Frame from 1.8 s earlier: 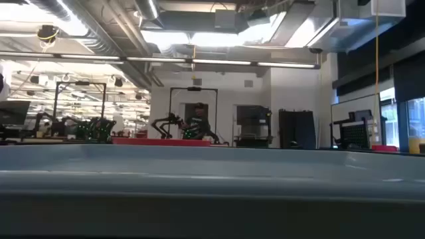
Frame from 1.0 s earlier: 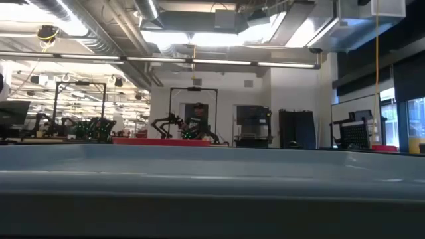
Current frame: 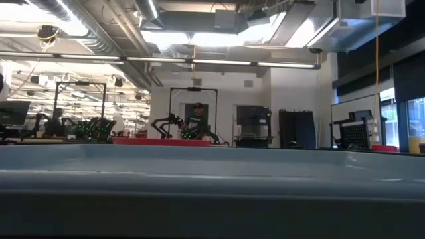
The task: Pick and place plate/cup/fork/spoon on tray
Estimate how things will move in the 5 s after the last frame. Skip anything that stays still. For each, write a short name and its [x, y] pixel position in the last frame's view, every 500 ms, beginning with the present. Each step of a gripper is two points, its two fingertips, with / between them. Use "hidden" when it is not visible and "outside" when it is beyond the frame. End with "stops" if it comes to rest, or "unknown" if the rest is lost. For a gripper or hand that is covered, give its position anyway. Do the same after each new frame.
red plate: [161, 143] [161, 143] [161, 143] [161, 143] [161, 143] [161, 143] [161, 143] [155, 143] [152, 138] [157, 120] [160, 109]
robot's left gripper: outside [156, 28]/[156, 28] [137, 79]/[137, 79] [131, 115]/[132, 116] [130, 130]/[133, 131] [126, 132]/[130, 132] [121, 142]/[125, 143] [120, 143]/[121, 143] [130, 132]/[130, 132] [137, 111]/[137, 111] [146, 102]/[146, 102]
robot's right gripper: outside [286, 1]/[286, 3] [272, 34]/[273, 36] [267, 51]/[268, 52] [265, 55]/[266, 56] [266, 59]/[267, 60] stops

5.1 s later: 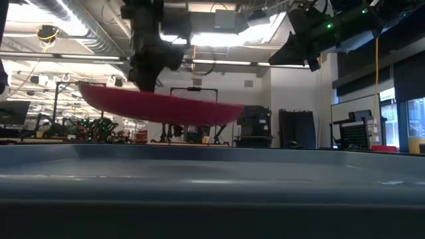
red plate: [160, 107] [194, 102] [208, 127] [217, 144] [218, 148] [218, 153] stops
robot's left gripper: [152, 99]/[152, 99] [176, 99]/[176, 99] [181, 118]/[181, 118] [184, 122]/[185, 122] [186, 123]/[187, 122] [139, 105]/[139, 103] [27, 82]/[24, 82] outside outside outside outside
robot's right gripper: [267, 61]/[268, 62] [269, 54]/[269, 55] [273, 45]/[273, 46] [273, 45]/[273, 47] [273, 46]/[273, 47] [275, 52]/[276, 53] [275, 53]/[276, 54] [274, 46]/[275, 48] [288, 21]/[287, 24] [298, 8]/[297, 11] [290, 17]/[288, 21]

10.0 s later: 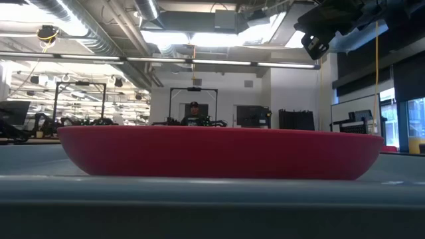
wooden utensil: hidden hidden hidden hidden hidden hidden hidden hidden [29, 87] [52, 101] [32, 141]
robot's left gripper: outside outside outside outside outside outside outside outside [29, 89]/[29, 89] [78, 99]/[78, 99] [73, 139]/[73, 139]
robot's right gripper: [296, 19]/[294, 24] [297, 20]/[294, 25] [298, 22]/[295, 27] [300, 27]/[297, 31] [300, 26]/[297, 31] [300, 26]/[297, 31] [300, 26]/[297, 31] [300, 26]/[297, 31] [300, 26]/[297, 31] [316, 11]/[312, 17] outside

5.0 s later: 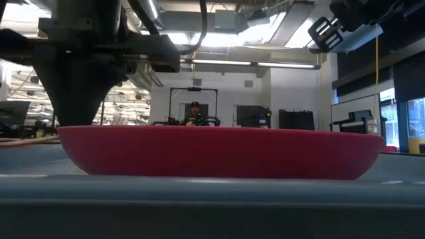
red plate: [220, 153] [220, 153] [220, 153] [220, 153] [220, 153] [220, 153] [225, 153] [230, 153] stops
wooden utensil: [32, 141] [28, 166] [32, 169] [32, 169] [32, 169] [32, 169] [35, 169] [39, 169] stops
robot's left gripper: [73, 139]/[73, 139] [54, 160]/[58, 160] [60, 165]/[65, 166] [61, 166]/[66, 166] [62, 166]/[67, 166] [52, 166]/[66, 167] [55, 128]/[71, 129] outside outside outside outside
robot's right gripper: outside outside outside outside outside/[351, 1] outside/[351, 1] outside/[351, 1] outside/[354, 6] [344, 12]/[338, 18] [339, 16]/[332, 22] [336, 11]/[330, 18]

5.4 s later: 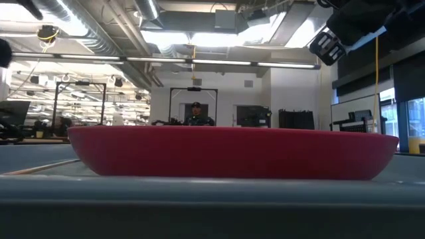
red plate: [232, 153] [232, 153] [232, 153] [232, 153] [232, 153] [232, 153] [232, 153] [232, 153] [237, 154] [240, 154] [241, 154]

